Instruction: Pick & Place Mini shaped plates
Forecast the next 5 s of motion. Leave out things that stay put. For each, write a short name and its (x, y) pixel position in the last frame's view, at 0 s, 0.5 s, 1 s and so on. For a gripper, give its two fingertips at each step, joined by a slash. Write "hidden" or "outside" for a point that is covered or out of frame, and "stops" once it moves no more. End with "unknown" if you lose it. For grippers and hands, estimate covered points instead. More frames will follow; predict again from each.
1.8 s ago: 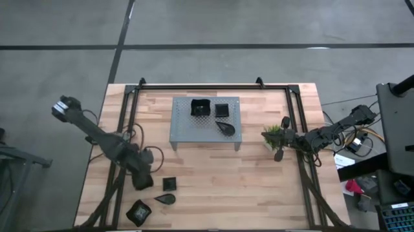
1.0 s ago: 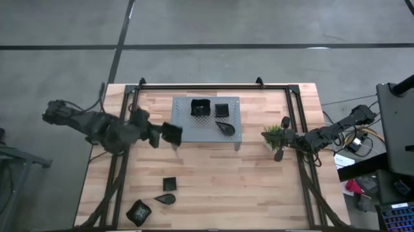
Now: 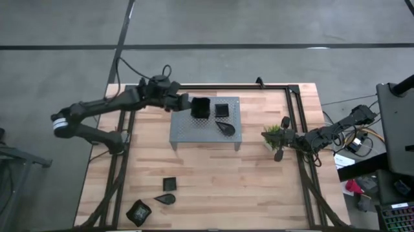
robot's left gripper: (195, 103)/(195, 103) (193, 99)/(193, 99) (192, 101)/(192, 101) (191, 100)/(194, 100) (187, 106)/(188, 108) (170, 136)/(169, 140) (154, 172)/(153, 178) (143, 189)/(142, 195) (140, 195)/(139, 201) (143, 202)/(142, 209) (146, 204)/(144, 211)

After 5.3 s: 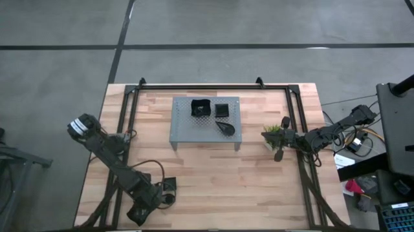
black wavy square bowl: (139, 213) (153, 201) (167, 189) (177, 137) (190, 110) (201, 106) stops
robot's left gripper: (145, 207)/(145, 209) (142, 208)/(142, 208) (159, 186)/(159, 186) (167, 136)/(167, 136) (181, 109)/(181, 109) (193, 105)/(193, 105) (193, 105)/(193, 105) (191, 105)/(193, 106) (189, 120)/(189, 122) (180, 157)/(179, 161) (170, 175)/(169, 179)

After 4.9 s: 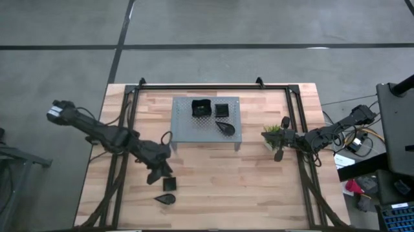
small black square plate: (169, 184) (169, 184) (169, 184) (169, 184) (169, 184) (170, 183) (171, 182) (182, 181) (192, 168) (198, 162) (206, 157)
robot's left gripper: (172, 173)/(171, 177) (164, 178)/(164, 181) (167, 176)/(167, 179) (170, 178)/(169, 182) (170, 179)/(170, 183) (171, 180)/(171, 184) (171, 182)/(171, 183) (179, 181)/(179, 181) (190, 165)/(190, 165) (192, 158)/(192, 158) (200, 156)/(200, 156)

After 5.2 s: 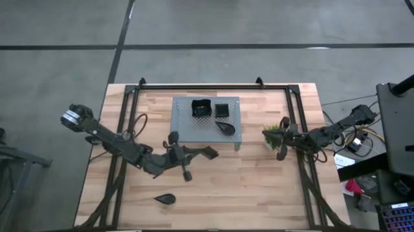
small black square plate: (210, 153) (217, 141) (225, 131) (231, 128) (231, 128) (230, 128) (230, 129) (232, 129) (232, 125) (233, 122) (232, 117)
robot's left gripper: (203, 150)/(203, 150) (210, 138)/(210, 138) (217, 129)/(217, 129) (225, 124)/(225, 124) (223, 125)/(223, 125) (223, 125)/(223, 125) (223, 125)/(223, 125) (224, 126)/(224, 126) (224, 127)/(224, 127) (223, 126)/(226, 133) (217, 135)/(221, 144)
robot's right gripper: (262, 132)/(262, 132) (267, 141)/(267, 141) (264, 140)/(264, 140) (250, 139)/(250, 138) (240, 144)/(241, 138) (236, 139)/(238, 134) (236, 133)/(238, 128) (237, 131)/(238, 129) (237, 130)/(237, 130) (240, 126)/(240, 126) (239, 117)/(239, 117)

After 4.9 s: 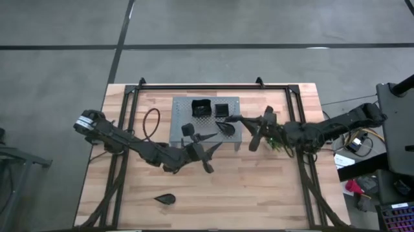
small black square plate: (234, 119) (226, 110) (224, 104) (223, 107) stops
robot's left gripper: (217, 131)/(222, 139) (214, 147)/(216, 156) (205, 149)/(207, 158) (202, 151)/(203, 160) (201, 151)/(203, 160) (201, 151)/(203, 160) (201, 152)/(203, 160) (199, 160)/(199, 169) (186, 183)/(183, 191) (169, 190)/(169, 197) (165, 191)/(164, 198)
robot's right gripper: (240, 119)/(240, 119) (236, 110)/(236, 110) (229, 103)/(229, 103) (228, 105)/(228, 105) (228, 105)/(228, 105) (227, 106)/(229, 105) (229, 109)/(231, 106) (223, 125)/(223, 125) (217, 150)/(217, 150) (219, 160)/(219, 160) (219, 163)/(219, 163)

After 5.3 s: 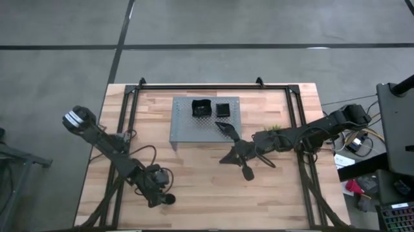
black teardrop dish: (166, 199) (165, 199) (165, 197) (165, 197) (165, 197) (165, 197) (165, 197) (166, 195) (166, 193) (172, 176) (179, 155)
robot's left gripper: (167, 193)/(167, 200) (169, 194)/(168, 201) (174, 195)/(174, 195) (186, 180)/(186, 180) (178, 199)/(178, 199) (173, 196)/(172, 202) (172, 192)/(171, 197) (171, 192)/(170, 198) (171, 195)/(171, 195) (185, 170)/(185, 170) (182, 145)/(182, 145)
robot's right gripper: (220, 163)/(220, 163) (220, 162)/(220, 162) (220, 164)/(220, 164) (221, 162)/(221, 162) (221, 162)/(221, 162) (221, 162)/(221, 162) (221, 162)/(221, 162) (221, 162)/(221, 162) (221, 161)/(221, 161) (221, 160)/(221, 160) (217, 153)/(217, 153)

